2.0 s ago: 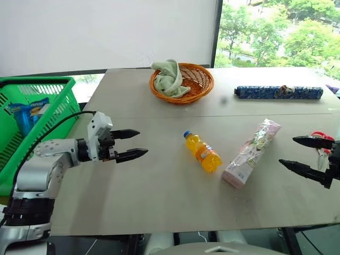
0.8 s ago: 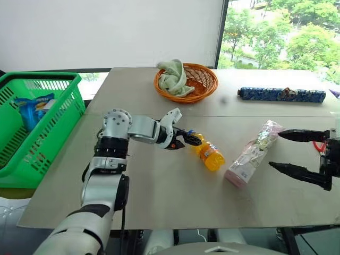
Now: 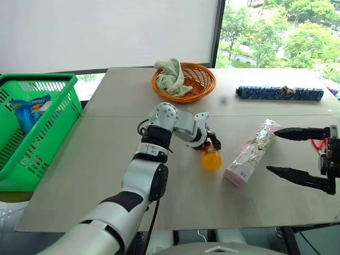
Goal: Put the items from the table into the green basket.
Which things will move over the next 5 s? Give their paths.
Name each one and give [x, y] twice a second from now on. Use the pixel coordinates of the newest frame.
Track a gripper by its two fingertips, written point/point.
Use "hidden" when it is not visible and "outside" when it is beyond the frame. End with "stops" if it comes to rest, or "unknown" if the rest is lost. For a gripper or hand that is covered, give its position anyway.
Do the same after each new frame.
orange soda bottle: [210, 151] [180, 144] [124, 113] [68, 82] [48, 99] [26, 140] hidden hidden hidden hidden hidden
long pink package: [252, 153] [242, 149] [249, 153] [257, 157] [262, 160] [260, 158] [248, 151] [237, 147] [234, 146] [220, 137] [239, 137]
left gripper: [220, 148]/[206, 143] [191, 143]/[179, 137] [138, 119]/[122, 113] [84, 95]/[66, 90] [51, 69]/[30, 72] [138, 67]/[115, 64] [235, 127]/[226, 124] [255, 149]/[244, 138] [243, 149]/[235, 141] [215, 122]/[207, 114] [218, 137]/[205, 125]
right gripper: [266, 167]/[274, 133] [265, 167]/[273, 134] [233, 145]/[243, 113] [202, 123]/[214, 91] [180, 109]/[194, 77] [185, 113]/[198, 81] [249, 148]/[263, 122] [268, 171]/[286, 145] [273, 176]/[291, 150] [253, 164]/[269, 137] [242, 157]/[255, 131]

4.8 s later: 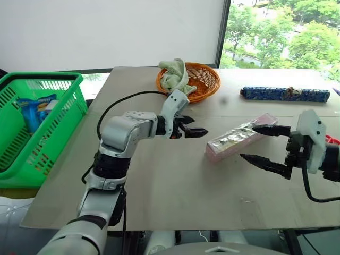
long pink package: [241, 138] [236, 136] [228, 132] [219, 128] [212, 124] [216, 127] [217, 127] [218, 128] [219, 128] [209, 128] [162, 116]
left gripper: [208, 132]/[195, 120] [234, 147]/[222, 134] [228, 140]/[217, 128] [222, 134]/[212, 123] [218, 129]/[209, 119] [222, 128]/[211, 119] [222, 134]/[212, 126] [223, 137]/[214, 128] [222, 137]/[214, 130] [211, 134]/[203, 128] [165, 127]/[155, 122]
right gripper: [240, 155]/[252, 129] [247, 161]/[261, 135] [252, 166]/[266, 140] [256, 170]/[271, 146] [259, 173]/[275, 149] [258, 173]/[274, 148] [258, 173]/[274, 148] [258, 172]/[274, 148] [261, 170]/[277, 148] [255, 161]/[271, 138] [231, 147]/[245, 124]

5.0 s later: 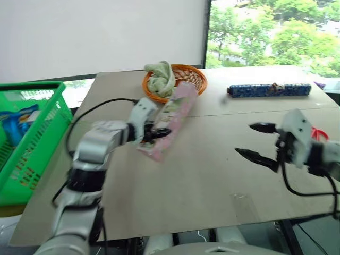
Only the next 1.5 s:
long pink package: [169, 121] [68, 50] [35, 68] [45, 114]
left gripper: [171, 131]/[161, 125] [80, 69]/[65, 69] [38, 78]/[25, 73] [44, 84]/[24, 81]
right gripper: [235, 149]/[249, 126] [176, 120]/[188, 94] [162, 107]/[174, 76] [158, 105]/[171, 72]

